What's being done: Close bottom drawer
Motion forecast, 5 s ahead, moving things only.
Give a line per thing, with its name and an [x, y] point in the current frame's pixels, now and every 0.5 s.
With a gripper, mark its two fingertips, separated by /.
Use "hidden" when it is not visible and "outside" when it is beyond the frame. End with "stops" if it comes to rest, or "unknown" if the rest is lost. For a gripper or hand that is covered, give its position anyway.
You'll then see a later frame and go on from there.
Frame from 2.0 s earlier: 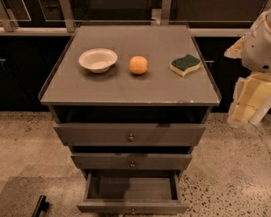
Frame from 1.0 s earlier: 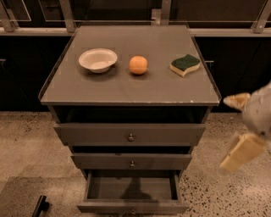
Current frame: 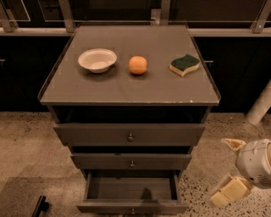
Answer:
robot gripper: [222, 140]/[210, 203] [216, 156]/[199, 207] [205, 163]/[186, 203] [195, 168]/[177, 199] [187, 175]/[178, 191] [180, 180]/[179, 185] [180, 183]/[179, 187] [172, 190]/[171, 193] [166, 196]/[166, 200] [163, 201]/[162, 205] [162, 203]/[162, 206]

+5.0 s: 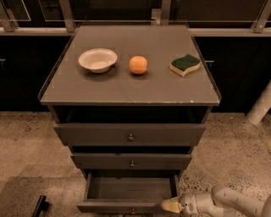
gray drawer with metal knob: [133, 192] [133, 192] [133, 192] [133, 191] [133, 189] [133, 186] [133, 184] [133, 182] [133, 182] [133, 180] [133, 178]
robot gripper: [162, 203]/[162, 206] [163, 206]/[163, 209] [165, 209]/[165, 213] [166, 211]/[166, 214] [166, 209]/[166, 212] [164, 204]/[164, 207] [163, 202]/[163, 205] [163, 197]/[162, 200] [161, 196]/[161, 199] [160, 192]/[160, 195] [159, 188]/[159, 191]

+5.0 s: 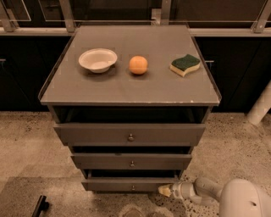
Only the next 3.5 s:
robot gripper: [159, 188]/[159, 191] [160, 184]/[159, 187] [160, 181]/[160, 184] [170, 184]/[169, 186] [175, 182]/[174, 185] [179, 179]/[175, 183] [183, 176]/[173, 184] [186, 176]/[172, 189]

